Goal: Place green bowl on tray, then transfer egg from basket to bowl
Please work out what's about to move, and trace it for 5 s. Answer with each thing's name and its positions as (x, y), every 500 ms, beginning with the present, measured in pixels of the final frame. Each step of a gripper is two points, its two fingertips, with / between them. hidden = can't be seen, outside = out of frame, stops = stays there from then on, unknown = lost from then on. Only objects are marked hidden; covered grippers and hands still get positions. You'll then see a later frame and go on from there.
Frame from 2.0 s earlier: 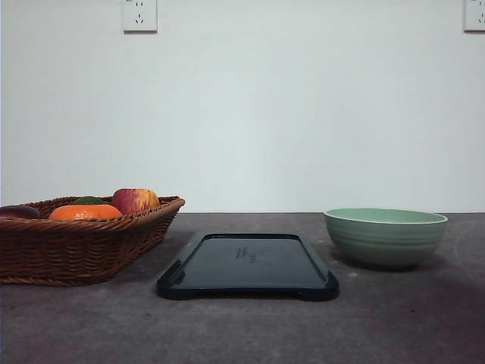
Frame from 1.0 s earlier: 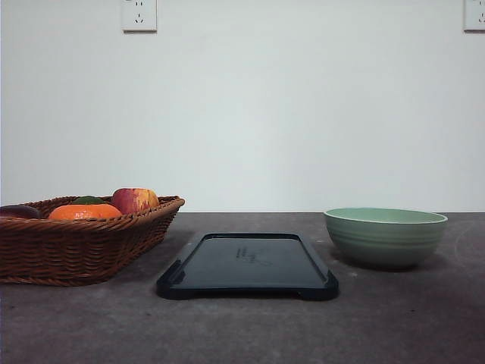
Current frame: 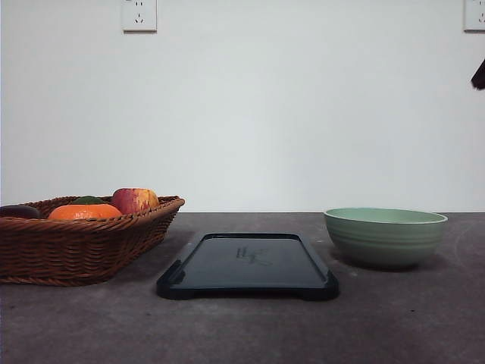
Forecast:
green bowl: (386, 237) (386, 237) (386, 237) (386, 237) (386, 237) (381, 225) (366, 189) (352, 153) (285, 165) (259, 206) (253, 230)
robot's left gripper: outside outside outside/(1, 82) stops
robot's right gripper: (471, 82)/(471, 82) (447, 112)/(477, 127) (446, 97)/(477, 113) (414, 123)/(444, 134) (414, 198)/(444, 206) (422, 231)/(436, 235) (433, 232)/(434, 232) (393, 149)/(393, 149) (325, 159)/(325, 159) (296, 198)/(297, 198) (291, 230)/(292, 231)

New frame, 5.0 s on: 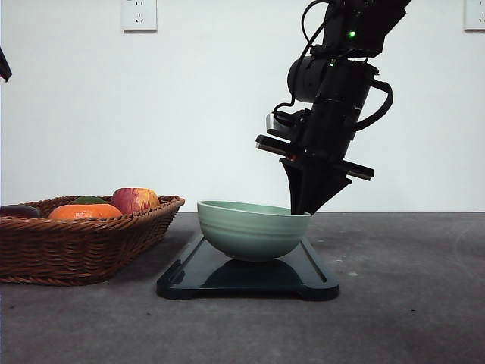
robot's left gripper: outside/(2, 82) outside/(2, 82) outside/(1, 82) outside/(2, 82) (46, 109)/(75, 93) (98, 139)/(130, 128) (81, 183)/(119, 179) (79, 218)/(117, 215) (78, 231)/(115, 229) (85, 242)/(110, 241) (85, 244)/(103, 243)
robot's right gripper: (291, 230)/(292, 231) (286, 205)/(299, 208) (297, 140)/(311, 142) (367, 144)/(382, 146) (408, 106)/(424, 108) stops

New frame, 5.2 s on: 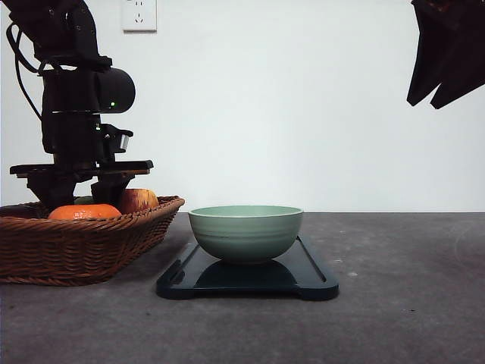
brown egg: hidden hidden (118, 103) (173, 89) (202, 134) (230, 178) (242, 208) (245, 221) (246, 229) hidden hidden
robot's left gripper: (86, 244)/(102, 243) (89, 202)/(106, 201) (110, 117)/(126, 114) (177, 97)/(192, 94) (208, 138)/(224, 135) (236, 185)/(252, 184) (244, 227)/(260, 227) (250, 235)/(267, 235) (251, 238)/(268, 237) (246, 249)/(274, 249) (245, 252)/(276, 252)

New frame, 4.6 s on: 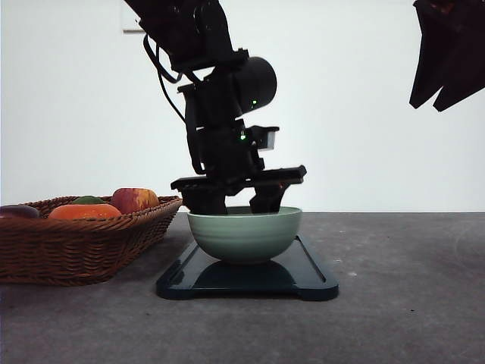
robot's left gripper: (243, 252)/(274, 253) (247, 245)/(278, 246) (243, 146)/(273, 140) (212, 78)/(242, 66) (102, 125)/(135, 114) (72, 90)/(72, 90) (72, 90)/(72, 90) (7, 75)/(7, 75) outside outside outside
robot's right gripper: (409, 107)/(426, 110) (411, 108)/(427, 111) (411, 108)/(427, 111) (410, 108)/(427, 111) (408, 106)/(425, 109) (414, 113)/(415, 113) (411, 111)/(412, 112) (411, 111)/(412, 112) (411, 111)/(412, 112) (411, 111)/(412, 112) (419, 104)/(421, 104)

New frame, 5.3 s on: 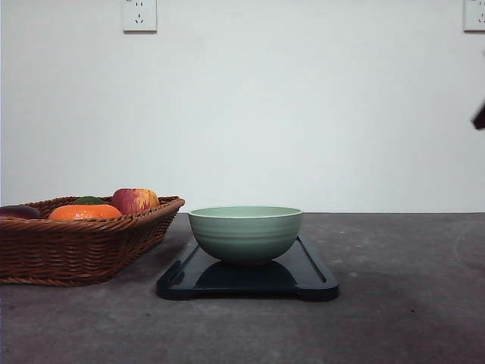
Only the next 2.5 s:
robot's right gripper: (476, 123)/(477, 123) outside outside stops

